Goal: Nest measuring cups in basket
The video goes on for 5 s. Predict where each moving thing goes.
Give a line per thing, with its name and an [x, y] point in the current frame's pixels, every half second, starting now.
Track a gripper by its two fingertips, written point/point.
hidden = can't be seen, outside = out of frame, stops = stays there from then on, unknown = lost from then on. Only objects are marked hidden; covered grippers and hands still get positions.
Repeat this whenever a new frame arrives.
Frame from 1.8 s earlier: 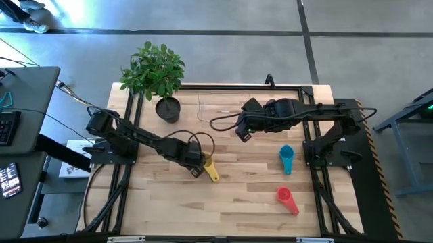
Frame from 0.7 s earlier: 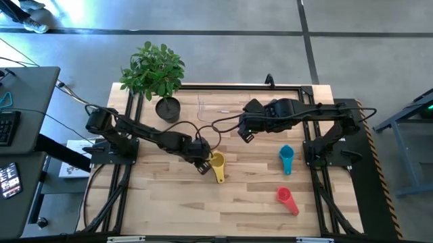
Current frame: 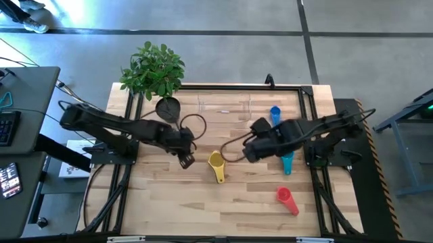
teal measuring cup: [287, 159] hidden hidden [287, 159] [287, 159] [287, 159] [276, 154] [265, 149] [251, 147] [234, 147] [224, 155]
robot's left gripper: [190, 152]/[191, 154] [187, 145]/[188, 147] [187, 145]/[188, 148] [188, 142]/[189, 145] [188, 140]/[189, 142] [188, 140]/[189, 142] [188, 140]/[189, 142] [188, 140]/[189, 142] [187, 140]/[189, 142] [183, 141]/[184, 143] [178, 141]/[179, 143]
robot's right gripper: [256, 141]/[259, 139] [273, 156]/[276, 154] [282, 159]/[286, 158] [283, 156]/[289, 154] [279, 155]/[285, 152] [281, 157]/[285, 155] [283, 156]/[283, 156] [266, 148]/[266, 148] [247, 134]/[247, 134] [229, 139]/[229, 139] [217, 153]/[217, 153]

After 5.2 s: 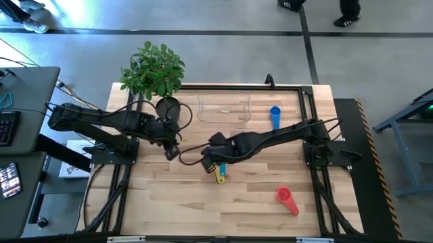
robot's right gripper: [216, 156]/[216, 156] [215, 161]/[215, 161] [214, 164]/[214, 164] [213, 166]/[216, 163] [215, 165]/[218, 161] [231, 172]/[234, 169] [245, 186]/[248, 182] [263, 185]/[267, 182] [277, 194]/[281, 192] stops

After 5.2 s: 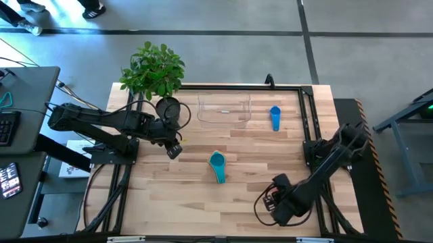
red measuring cup: hidden [287, 200] [288, 199] hidden hidden hidden [220, 150] [212, 160] [218, 165] stops
robot's left gripper: [178, 141]/[179, 143] [178, 141]/[179, 143] [178, 141]/[179, 143] [177, 143]/[179, 145] [176, 148]/[177, 151] stops
robot's right gripper: [277, 196]/[283, 194] [276, 194]/[282, 193] [278, 194]/[278, 193] [266, 192]/[266, 191] [242, 177]/[242, 177] [220, 157]/[220, 157] [207, 144]/[207, 144] [202, 155]/[202, 155] [211, 159]/[211, 159] stops

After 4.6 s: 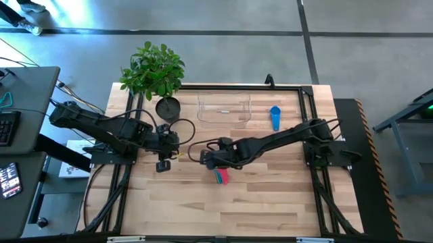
robot's right gripper: [213, 162]/[213, 162] [212, 158]/[212, 158] [212, 157]/[213, 158] [215, 157]/[217, 157] [226, 166]/[227, 166] [231, 174]/[232, 174] [226, 176]/[227, 176] [226, 177]/[227, 176] [205, 158]/[206, 157] [194, 171]/[195, 171] [206, 173]/[206, 173]

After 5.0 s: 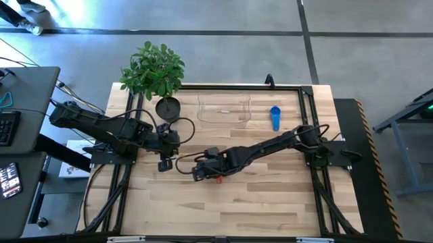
yellow measuring cup: [217, 166] [217, 166] hidden hidden [227, 159] stops
teal measuring cup: [218, 166] [218, 166] hidden hidden [228, 159] stops
red measuring cup: [218, 167] [218, 167] [224, 165] [229, 159] stops
robot's left gripper: [178, 150]/[178, 153] [180, 147]/[180, 149] [180, 143]/[181, 145] [180, 142]/[181, 145] [180, 142]/[181, 145] [180, 138]/[181, 140] [180, 129]/[181, 131] [179, 123]/[180, 125] [179, 121]/[180, 123] stops
robot's right gripper: [206, 173]/[206, 173] [209, 172]/[209, 172] [218, 171]/[218, 171] [227, 169]/[227, 169] [227, 158]/[227, 158] [230, 138]/[230, 138] [248, 120]/[248, 120] [268, 117]/[268, 117] [273, 116]/[275, 114] [269, 113]/[272, 111] [270, 115]/[273, 113]

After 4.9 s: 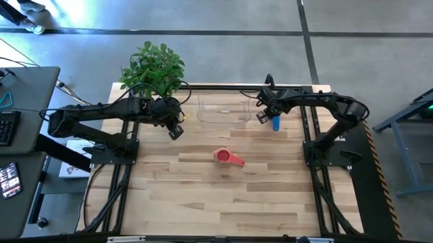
blue measuring cup: [275, 117] [272, 117] [270, 117] [262, 113] [249, 117] [239, 137] [233, 152] [231, 159] stops
robot's left gripper: [178, 119]/[179, 121] [178, 119]/[179, 121] [178, 119]/[179, 121] [178, 119]/[179, 121] [178, 121]/[180, 123] [178, 120]/[180, 122] [178, 120]/[180, 122] [178, 120]/[180, 122] [178, 120]/[180, 122] [178, 121]/[180, 123] [180, 130]/[181, 132]
robot's right gripper: [269, 115]/[272, 113] [271, 115]/[271, 114] [270, 115]/[270, 115] [256, 107]/[256, 107] [245, 109]/[245, 109] [232, 136]/[232, 136] [224, 155]/[224, 155] [223, 159]/[223, 159] [224, 161]/[223, 160] [224, 162]/[224, 158] [223, 155]/[224, 152]

